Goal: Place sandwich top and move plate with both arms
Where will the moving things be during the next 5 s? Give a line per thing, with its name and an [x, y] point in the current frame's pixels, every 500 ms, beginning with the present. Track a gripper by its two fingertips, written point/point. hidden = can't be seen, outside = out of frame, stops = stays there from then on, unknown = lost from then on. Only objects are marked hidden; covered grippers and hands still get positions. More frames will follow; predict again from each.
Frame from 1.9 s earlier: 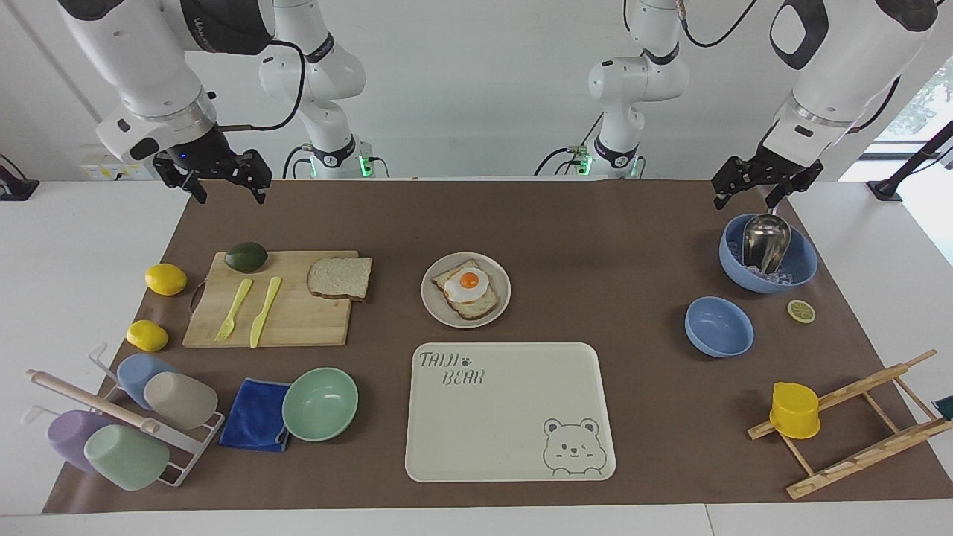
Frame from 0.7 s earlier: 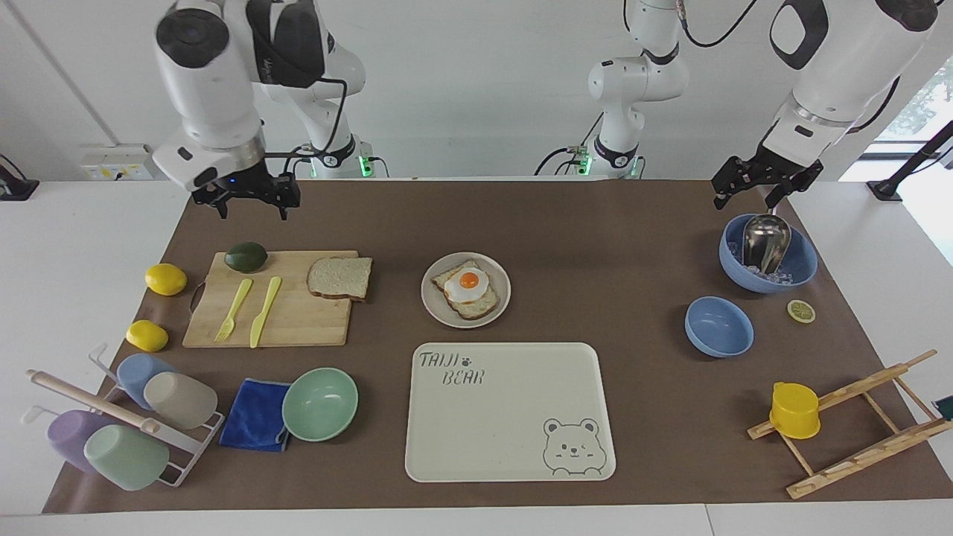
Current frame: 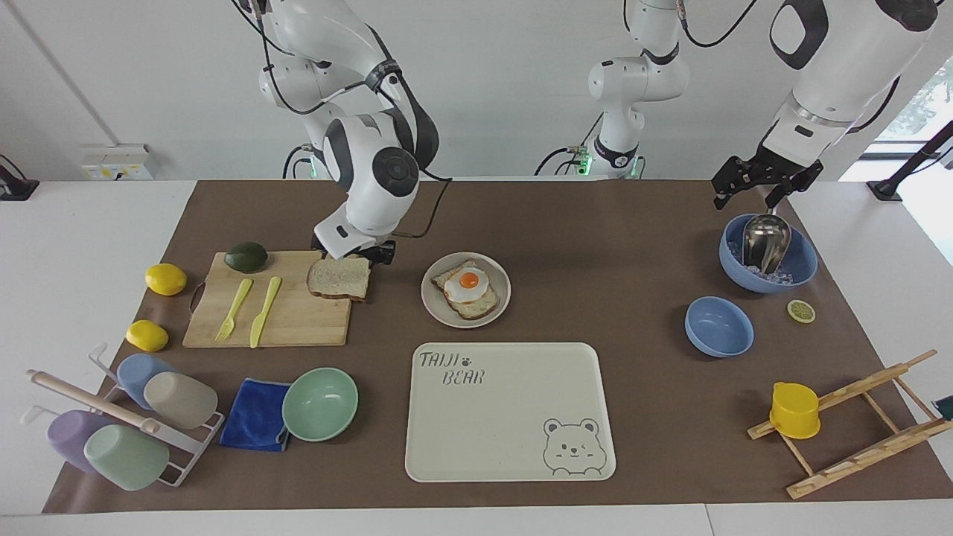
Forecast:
plain bread slice: [340, 277] [340, 277] [340, 277] [336, 277] [347, 272] [374, 248] [412, 241] [447, 252] [454, 261] [451, 268] [459, 275]
robot's right gripper: [338, 256]/[378, 267] [345, 265]/[382, 277] [344, 265]/[381, 276] [347, 267]/[366, 273] [358, 260]/[364, 262] [390, 223]/[394, 225] [415, 216]/[418, 217] [454, 235]/[458, 235] [454, 243]/[458, 244] [450, 252]/[454, 253] [462, 257]/[466, 258]

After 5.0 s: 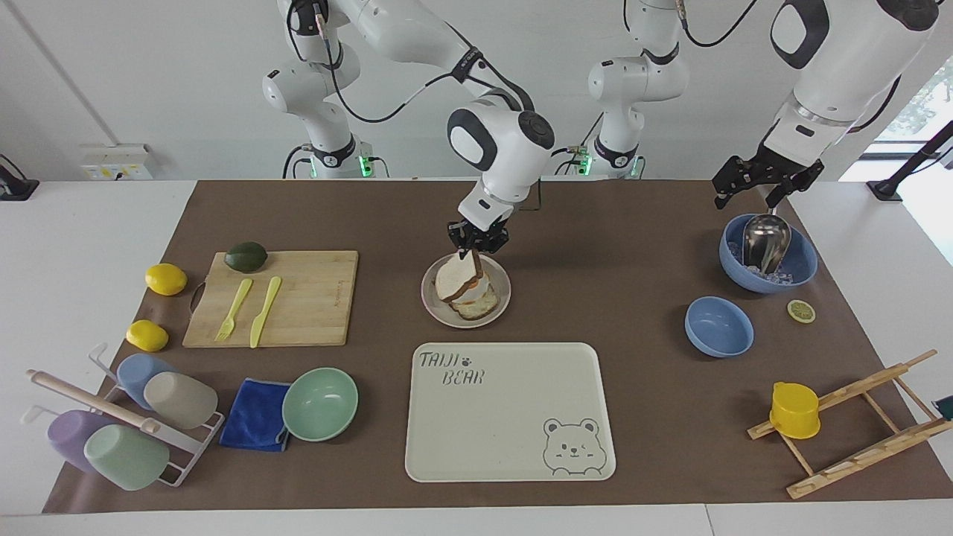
plain bread slice: [459, 275] [462, 285] [462, 291] [462, 292] [462, 292] [462, 292] [462, 292] [462, 292] [462, 292] [465, 294] [467, 299]
robot's left gripper: [722, 205]/[770, 203] [722, 205]/[770, 203] [723, 205]/[771, 203] [718, 209]/[765, 208] [662, 234]/[702, 234] [570, 270]/[607, 268] [517, 296]/[554, 296] [505, 294]/[538, 295] [506, 293]/[528, 293] [503, 288]/[508, 288] [506, 287]/[507, 287]
robot's right gripper: [462, 257]/[466, 258] [469, 271]/[486, 271] [488, 265]/[515, 264] [396, 253]/[443, 253] [296, 213]/[346, 217] [272, 206]/[322, 207] [243, 203]/[294, 203] [207, 200]/[259, 204] [211, 213]/[263, 213] [220, 214]/[272, 213] [212, 212]/[265, 212]

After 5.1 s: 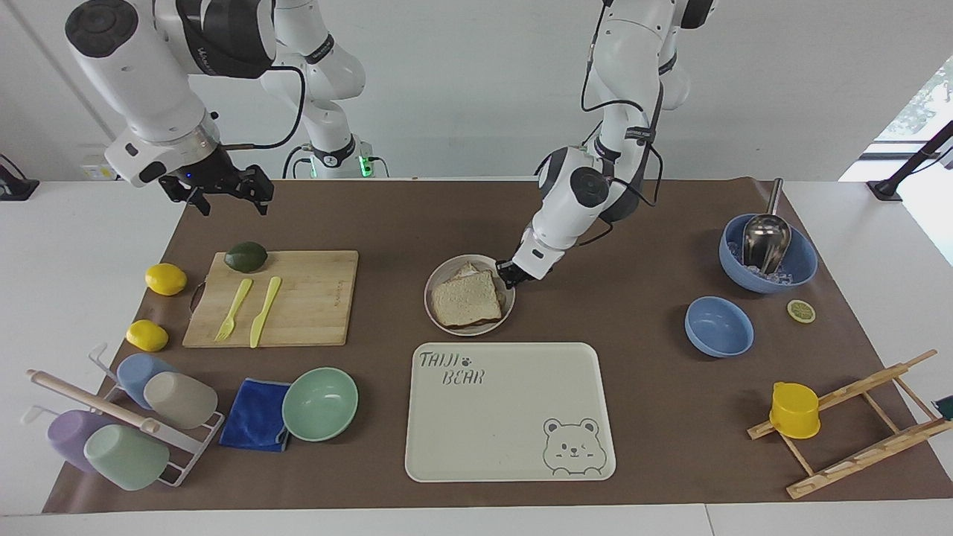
plain bread slice: [468, 299] [512, 317] [533, 375] [519, 409] stops
round white plate: [469, 295] [512, 310] [530, 366] [514, 401] stops
bread slice with fried egg: [469, 295] [509, 309] [527, 366] [511, 400] stops
robot's left gripper: [510, 286]/[512, 286] [557, 294]/[558, 294] [572, 343]/[573, 343] [553, 376]/[554, 376] [549, 379]/[552, 378] [564, 370]/[588, 360] [649, 315]/[685, 303] [716, 215]/[761, 211] [715, 188]/[763, 187] [724, 200]/[775, 200] [713, 198]/[763, 197]

